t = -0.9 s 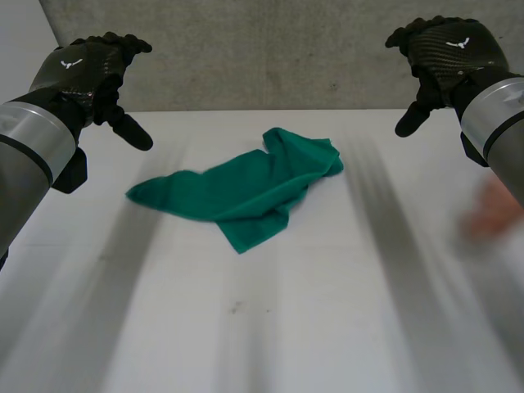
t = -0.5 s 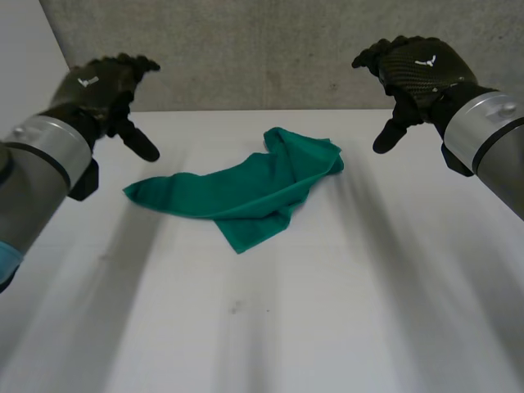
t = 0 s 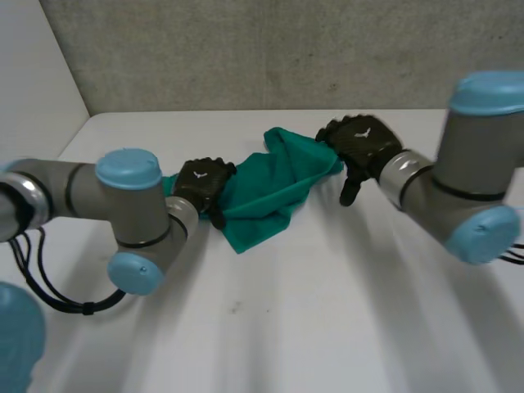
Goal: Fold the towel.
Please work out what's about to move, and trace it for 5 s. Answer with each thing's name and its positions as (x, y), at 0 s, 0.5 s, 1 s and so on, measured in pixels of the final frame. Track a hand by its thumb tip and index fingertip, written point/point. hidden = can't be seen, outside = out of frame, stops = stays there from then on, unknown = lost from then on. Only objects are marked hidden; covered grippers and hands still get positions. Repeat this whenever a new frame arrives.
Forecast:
green towel: (247, 187) (251, 188) (263, 191) (275, 195) (287, 199) (293, 187) (260, 239) (221, 202) (212, 196) stops
left robot hand: (221, 226)/(234, 169) (218, 193)/(228, 159) (224, 210)/(232, 172) (230, 228)/(236, 185) (237, 245)/(240, 197) (199, 235)/(194, 210) (146, 228)/(154, 205) (146, 130)/(155, 99) (137, 112)/(147, 78) (130, 116)/(141, 81) (129, 121)/(141, 86)
right robot hand: (345, 202)/(318, 138) (337, 203)/(322, 148) (343, 185)/(329, 142) (350, 167)/(335, 137) (357, 149)/(342, 131) (373, 138)/(359, 116) (373, 254)/(344, 229) (358, 214)/(336, 156) (256, 286)/(235, 214) (201, 312)/(182, 246) (194, 300)/(184, 246)

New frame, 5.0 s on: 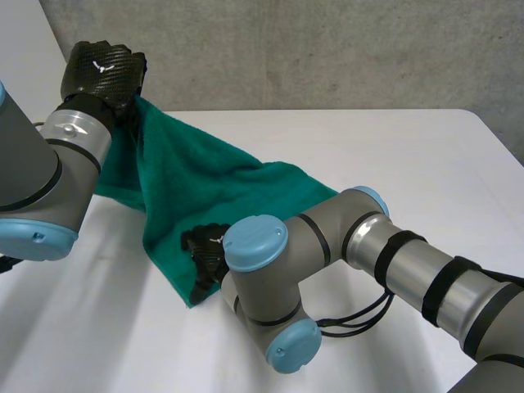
green towel: (211, 197) (211, 196) (231, 220) (251, 243) (250, 20) (265, 213) (274, 218) (275, 220) (277, 219) (281, 241) (280, 138)
left robot hand: (129, 121)/(141, 86) (133, 126)/(143, 92) (147, 180)/(159, 148) (161, 233)/(175, 205) outside (180, 234)/(188, 205) (160, 274)/(175, 201) (168, 294)/(179, 234) (161, 268)/(168, 232) (141, 272)/(155, 245) (112, 159)/(123, 134)
right robot hand: (194, 300)/(184, 246) (208, 278)/(201, 255) (286, 263)/(270, 240) (364, 249)/(340, 224) outside (401, 219)/(387, 195) (449, 219)/(440, 199) (453, 226)/(443, 204) (464, 226)/(451, 204) (473, 258)/(447, 233) (497, 140)/(479, 115)

